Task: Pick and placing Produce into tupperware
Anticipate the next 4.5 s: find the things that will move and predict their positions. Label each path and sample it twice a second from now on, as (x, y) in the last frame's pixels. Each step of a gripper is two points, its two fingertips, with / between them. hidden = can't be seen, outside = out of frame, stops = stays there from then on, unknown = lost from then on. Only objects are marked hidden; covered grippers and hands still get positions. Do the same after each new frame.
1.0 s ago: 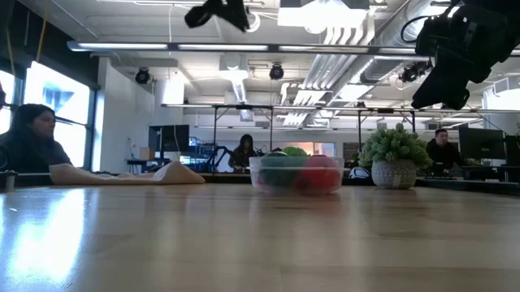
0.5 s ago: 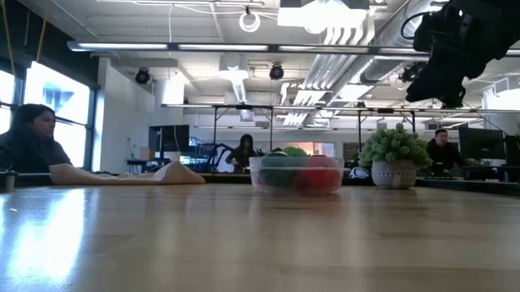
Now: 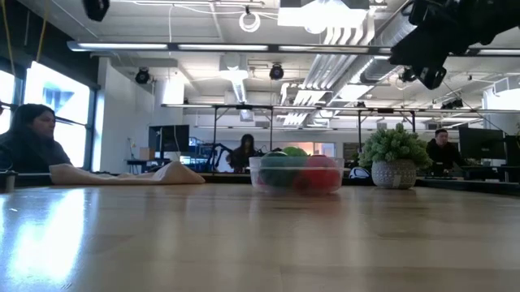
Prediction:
robot's left gripper: outside outside (128, 21)/(128, 21) (131, 53)/(131, 53) (130, 78)/(130, 78) stops
robot's right gripper: (392, 56)/(390, 64) outside/(409, 4) outside (430, 8)/(423, 18) (417, 70)/(411, 75) (413, 72)/(408, 76) stops

